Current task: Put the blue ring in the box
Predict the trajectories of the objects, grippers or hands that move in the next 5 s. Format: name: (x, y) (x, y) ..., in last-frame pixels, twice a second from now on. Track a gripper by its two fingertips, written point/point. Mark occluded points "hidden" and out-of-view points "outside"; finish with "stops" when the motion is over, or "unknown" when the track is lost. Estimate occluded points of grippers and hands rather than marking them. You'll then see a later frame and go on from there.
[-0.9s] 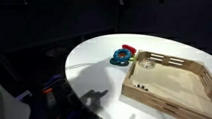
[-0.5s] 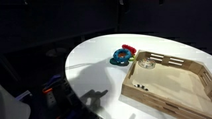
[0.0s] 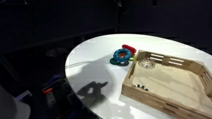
blue ring: (122, 55) (122, 55) (122, 55) (122, 55) (122, 55) (122, 55) (122, 55) (122, 55) (122, 55) (125, 51) (134, 49)
gripper: (155, 7)/(127, 14) (149, 13)/(127, 17) (142, 26)/(124, 28) (135, 39)/(120, 38) (133, 42)/(118, 41) (131, 45)/(116, 43) (125, 49)/(111, 47) (122, 54)/(110, 52) (118, 54)/(113, 53) (119, 51)/(115, 51) (128, 45)/(123, 44)

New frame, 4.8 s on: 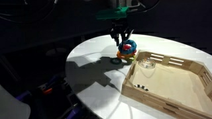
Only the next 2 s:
blue ring: (127, 47) (143, 51) (150, 56) stops
gripper: (123, 47)/(118, 46) (137, 43)/(131, 42) (148, 44)/(143, 43) (151, 42)/(139, 40) (148, 32)/(128, 28)

